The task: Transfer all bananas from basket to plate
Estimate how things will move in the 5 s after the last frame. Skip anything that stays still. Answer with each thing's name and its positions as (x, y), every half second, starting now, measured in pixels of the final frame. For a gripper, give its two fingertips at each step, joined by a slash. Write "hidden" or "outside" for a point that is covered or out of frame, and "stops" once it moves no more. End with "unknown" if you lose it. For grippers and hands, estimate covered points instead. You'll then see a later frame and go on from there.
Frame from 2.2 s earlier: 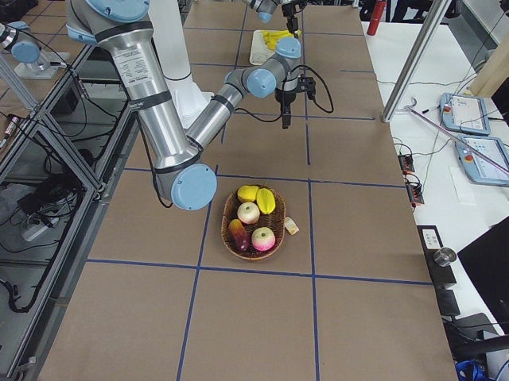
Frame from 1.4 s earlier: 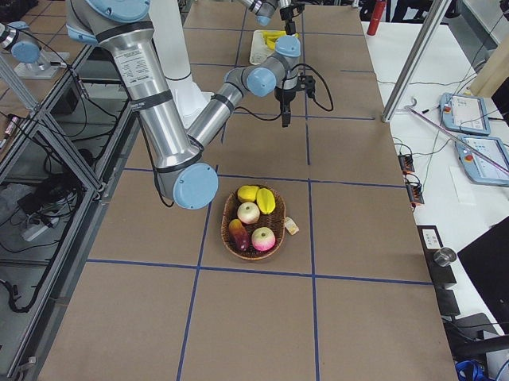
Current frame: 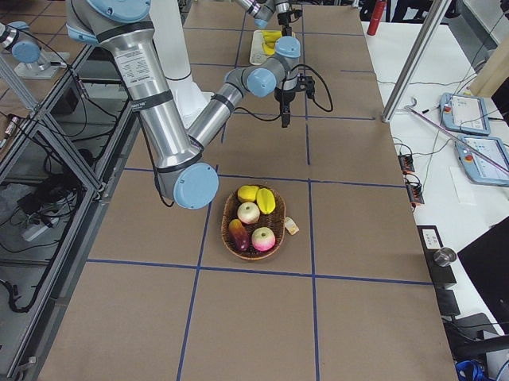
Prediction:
robot's left gripper: (288, 48)/(289, 47) (286, 48)/(288, 47) (288, 40)/(290, 39) (290, 36)/(292, 34) (296, 32)/(295, 33) (302, 27)/(299, 32) (310, 13)/(304, 22) outside/(300, 4) outside outside outside
robot's right gripper: (282, 110)/(284, 127) (282, 110)/(284, 127) (282, 110)/(284, 126) (283, 111)/(286, 128) (284, 112)/(286, 129) (286, 113)/(288, 130) (288, 124)/(292, 141) (295, 147)/(303, 164) (295, 180)/(307, 199) (279, 220)/(287, 245) (254, 248)/(255, 276)

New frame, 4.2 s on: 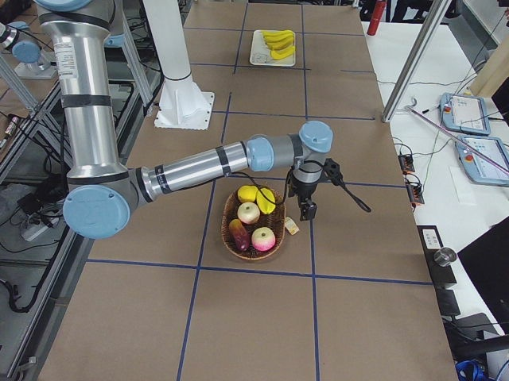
robot's right gripper: (291, 196)/(302, 218) (266, 235)/(270, 262) (253, 253)/(254, 282) (264, 245)/(264, 273) (264, 242)/(264, 270) stops

